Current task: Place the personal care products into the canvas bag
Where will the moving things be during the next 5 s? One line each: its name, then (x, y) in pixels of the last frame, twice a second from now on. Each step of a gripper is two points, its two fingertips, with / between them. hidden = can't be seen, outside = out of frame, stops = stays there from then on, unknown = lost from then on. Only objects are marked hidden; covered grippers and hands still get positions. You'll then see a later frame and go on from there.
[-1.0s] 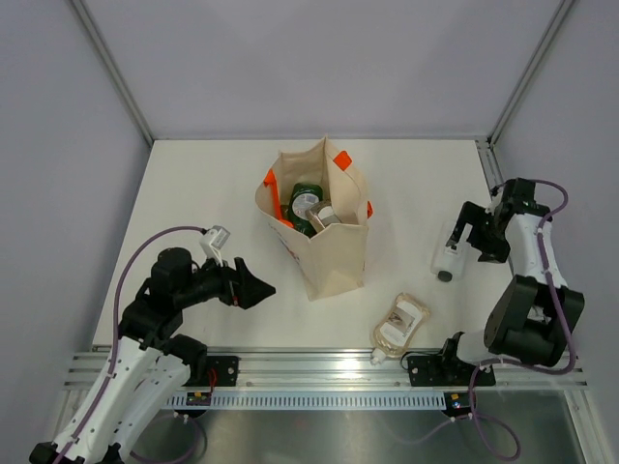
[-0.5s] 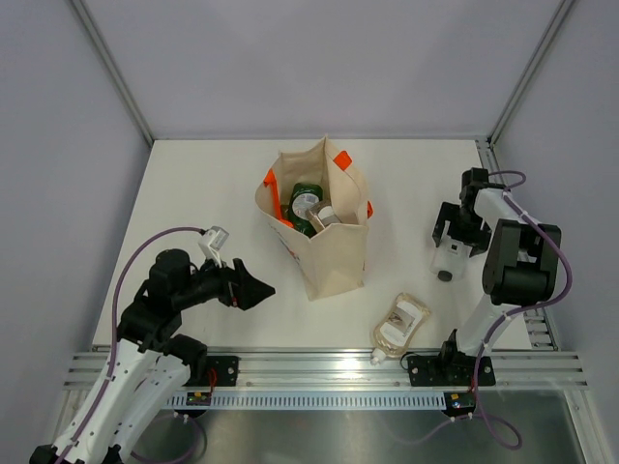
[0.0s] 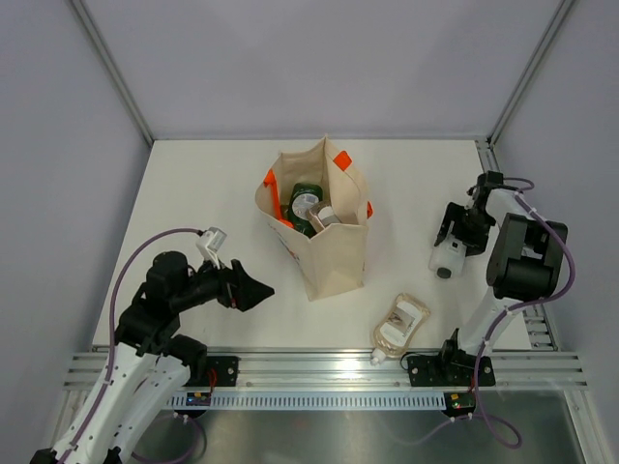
white bottle with black cap: (450, 248) (433, 204) (350, 166) (315, 193) (312, 217) (310, 232) stops
clear amber soap bottle: (399, 326) (399, 326) (399, 326) (399, 326) (399, 326) (399, 326) (399, 326) (399, 326) (399, 326) (393, 325) (366, 356)
robot's left gripper: (253, 280)/(274, 289) (253, 280)/(273, 289) (250, 276)/(270, 286) (247, 274)/(267, 285) (249, 276)/(269, 286) (277, 291)/(296, 305) (365, 311)/(389, 340) (389, 314)/(414, 340) (389, 314)/(415, 338) (385, 311)/(408, 331) (363, 344)/(383, 360)
robot's right gripper: (438, 245)/(462, 255) (424, 206)/(438, 215) (338, 150)/(349, 134) (307, 207)/(321, 192) (316, 225)/(331, 205) (327, 188)/(344, 163) (436, 218)/(462, 213) (443, 232)/(464, 234) stops

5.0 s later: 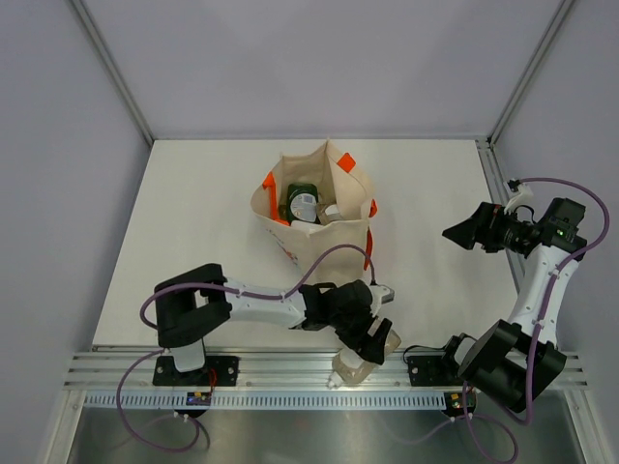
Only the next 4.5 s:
clear amber soap bottle: (366, 357) (368, 352) (386, 338) (412, 307) (410, 250) (348, 175) (318, 192) (300, 204) (295, 210) (295, 210)
robot's left gripper: (363, 344)/(383, 360) (368, 345)/(384, 349) (387, 336)/(398, 331) (415, 304)/(426, 294) (408, 248)/(420, 234) (335, 170)/(344, 151) (283, 162)/(304, 152) (282, 195)/(309, 192) (251, 178)/(283, 185) (203, 242)/(238, 247)
robot's right gripper: (445, 232)/(465, 233) (445, 232)/(465, 233) (445, 232)/(465, 233) (445, 232)/(465, 233) (445, 232)/(465, 232) (445, 232)/(465, 232) (445, 232)/(465, 232) (442, 235)/(462, 234) (443, 238)/(473, 229) (462, 213)/(503, 207)

